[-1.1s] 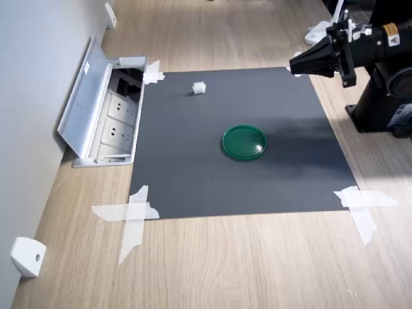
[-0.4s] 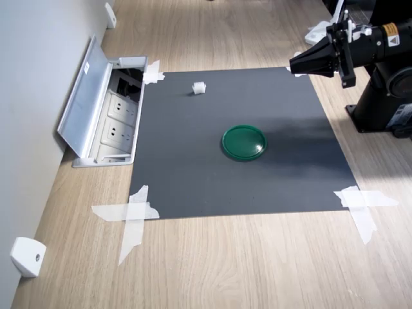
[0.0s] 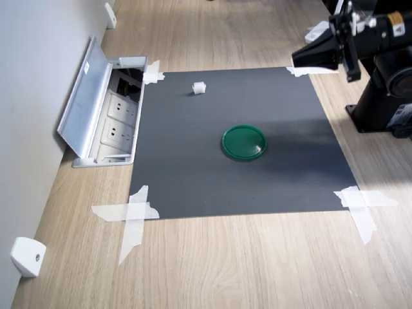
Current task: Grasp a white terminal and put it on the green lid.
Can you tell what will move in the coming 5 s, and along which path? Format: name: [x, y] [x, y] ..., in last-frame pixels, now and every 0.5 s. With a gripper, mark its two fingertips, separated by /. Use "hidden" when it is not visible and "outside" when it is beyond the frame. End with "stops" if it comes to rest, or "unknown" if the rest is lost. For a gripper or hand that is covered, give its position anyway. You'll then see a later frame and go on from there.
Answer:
gripper: [295, 62]/[295, 62] [295, 46]/[295, 46] [288, 55]/[287, 54] [272, 76]/[259, 55] [240, 66]/[229, 45] [214, 66]/[207, 48] [210, 84]/[202, 68] [206, 91]/[198, 75] [206, 94]/[199, 77] [204, 95]/[197, 77] [205, 99]/[198, 81]

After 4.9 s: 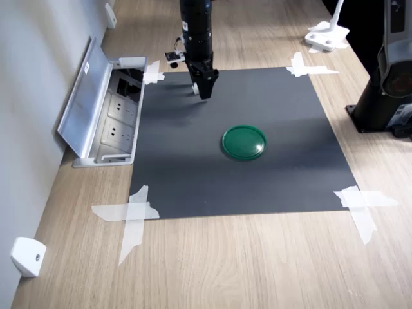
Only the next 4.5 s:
white terminal block: [199, 88] [199, 88] [202, 88] [229, 107] [241, 123] [244, 130] [247, 133] stops
gripper: [205, 99]/[198, 81] [205, 97]/[199, 85] [205, 89]/[203, 87] [233, 108]/[230, 106] [252, 128]/[249, 126] [248, 130]/[242, 126] [255, 137]/[235, 120] [227, 98]/[226, 96] [239, 17]/[239, 17] [290, 43]/[290, 43]

